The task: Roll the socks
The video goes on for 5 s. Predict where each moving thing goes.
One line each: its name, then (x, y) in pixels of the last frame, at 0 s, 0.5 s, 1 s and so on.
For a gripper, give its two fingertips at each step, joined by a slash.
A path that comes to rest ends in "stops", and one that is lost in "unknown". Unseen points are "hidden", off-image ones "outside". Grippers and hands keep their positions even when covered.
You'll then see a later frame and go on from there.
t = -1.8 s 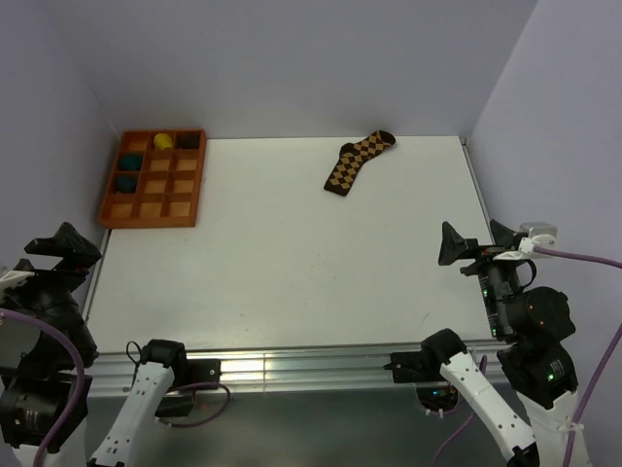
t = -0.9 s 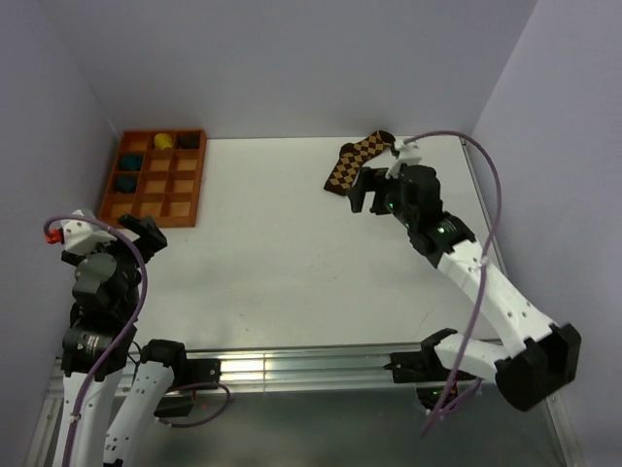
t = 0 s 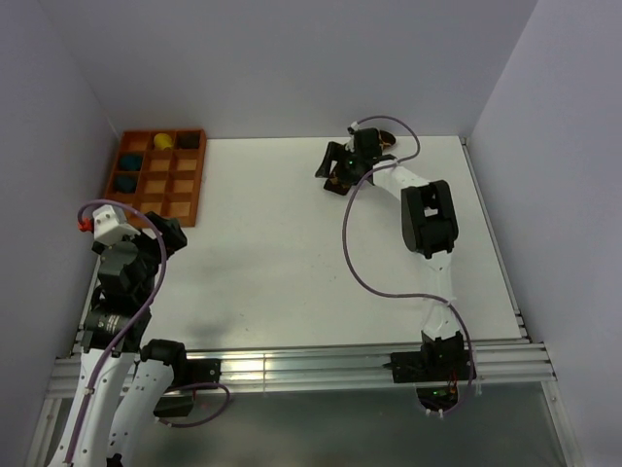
brown argyle socks: (356, 161) (341, 209) (332, 235) (331, 239) (333, 240) (334, 242) stops
robot's left gripper: (142, 237)/(174, 219) (144, 238)/(176, 221) (165, 239)/(196, 226) (192, 239)/(221, 231) (201, 239)/(228, 234) (191, 242)/(220, 232) stops
robot's right gripper: (317, 176)/(337, 182) (310, 218)/(333, 225) (278, 246)/(305, 246) (335, 210)/(354, 211) (352, 224)/(371, 228) (313, 235)/(331, 227) (303, 279)/(314, 267) (301, 282)/(310, 271) (306, 281)/(313, 272) (301, 282)/(310, 270) (302, 287)/(310, 278)

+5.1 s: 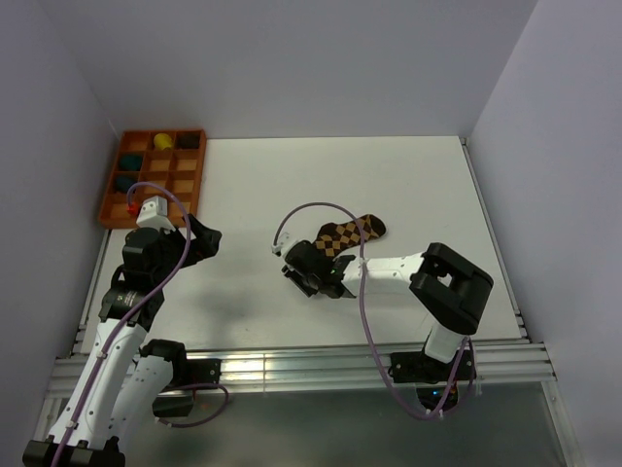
brown argyle socks: (332, 245) (327, 249) (317, 256) stops
robot's left gripper: (190, 242)/(219, 233) (195, 244)/(223, 234) (219, 257)/(245, 247) (249, 275)/(267, 267) (259, 281)/(269, 275) (261, 283)/(268, 278) (263, 281)/(269, 276) (265, 281)/(267, 280) stops
robot's right gripper: (302, 284)/(307, 278) (296, 285)/(296, 284) (285, 289)/(285, 289) (284, 289)/(284, 289) (284, 289)/(284, 289) (285, 288)/(285, 288) (285, 289)/(285, 289) (284, 289)/(284, 289) (283, 289)/(288, 287) (289, 285)/(294, 283) (290, 290)/(290, 290)

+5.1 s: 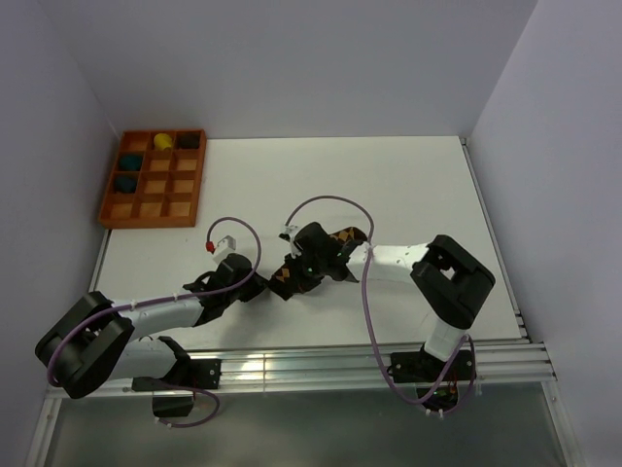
brown argyle socks: (315, 257) (315, 256) (315, 256) (313, 255) (309, 250) stops
robot's left gripper: (267, 281)/(267, 281) (268, 280)/(268, 280) (269, 279)/(269, 279) (270, 279)/(270, 279) (270, 280)/(270, 280) (271, 280)/(271, 280) (272, 277)/(272, 277) (257, 266)/(264, 260) (263, 282)/(264, 281) (272, 282)/(272, 282) (276, 279)/(276, 279)
robot's right gripper: (291, 290)/(291, 290) (285, 295)/(289, 292) (278, 300)/(284, 293) (280, 298)/(286, 291) (280, 296)/(289, 286) (280, 293)/(288, 284) (283, 285)/(283, 285) stops

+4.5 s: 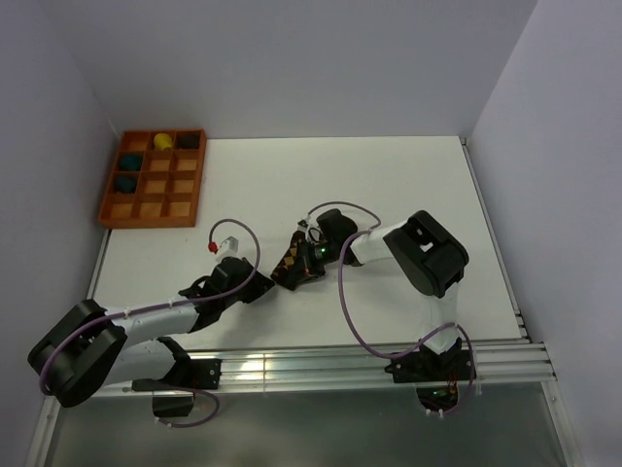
brown argyle socks: (307, 246) (307, 246) (307, 246) (307, 246) (308, 246) (309, 246) (310, 245) (310, 245) (306, 243) (290, 240) (269, 239)
robot's left gripper: (272, 282)/(272, 282) (276, 279)/(276, 279) (279, 272)/(279, 272) (281, 275)/(281, 275) (283, 274)/(283, 274) (283, 274)/(283, 274) (283, 274)/(283, 274) (284, 275)/(284, 275) (283, 275)/(283, 275) (281, 278)/(281, 278) (266, 275)/(277, 271)
robot's right gripper: (286, 283)/(286, 283) (286, 283)/(286, 283) (285, 283)/(285, 283) (285, 283)/(287, 284) (289, 270)/(299, 267) (291, 291)/(300, 279) (285, 295)/(293, 282) (288, 288)/(291, 285) (291, 283)/(291, 283) (292, 274)/(292, 274) (284, 271)/(284, 271)

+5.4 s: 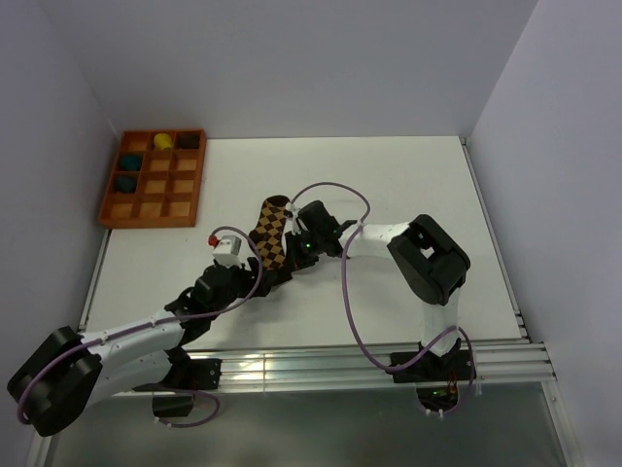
brown argyle socks: (270, 239) (272, 239) (275, 240) (285, 240) (297, 237) (295, 238) (291, 239) (290, 241) (290, 241) (290, 242) (292, 251)
robot's left gripper: (253, 272)/(274, 273) (266, 274)/(279, 280) (274, 277)/(283, 282) (283, 277)/(283, 277) (291, 269)/(291, 269) (285, 275)/(285, 275) (283, 278)/(283, 278) (283, 279)/(283, 279) (283, 280)/(283, 280) (282, 278)/(282, 278) (246, 261)/(260, 256)
robot's right gripper: (284, 272)/(284, 272) (285, 274)/(285, 274) (289, 273)/(289, 273) (295, 274)/(295, 274) (306, 273)/(309, 270) (295, 284)/(300, 276) (294, 289)/(300, 276) (289, 290)/(294, 277) (286, 286)/(290, 274) (287, 282)/(287, 282) (284, 293)/(284, 293)

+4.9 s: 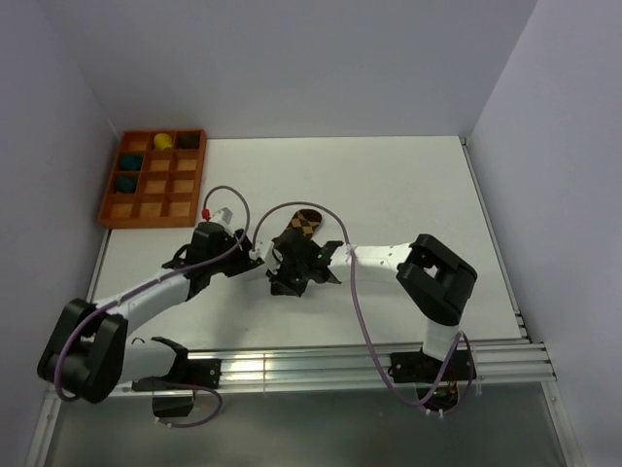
brown argyle socks: (293, 250) (289, 258) (293, 259) (294, 259) (295, 259) (297, 259) (300, 258) (302, 257) (306, 256) stops
robot's left gripper: (251, 264)/(265, 259) (244, 267)/(257, 265) (267, 286)/(281, 291) (281, 287)/(292, 296) (282, 290)/(291, 298) (284, 291)/(295, 301) (286, 286)/(301, 299) (286, 289)/(297, 299) (294, 293)/(296, 295) (306, 293)/(308, 295) (304, 290)/(306, 291)
robot's right gripper: (284, 291)/(284, 291) (280, 297)/(280, 297) (288, 297)/(288, 297) (290, 298)/(290, 298) (290, 298)/(290, 298) (293, 296)/(293, 296) (296, 295)/(296, 295) (298, 294)/(298, 294) (302, 292)/(302, 292) (313, 262)/(319, 258) (324, 265)/(333, 261)

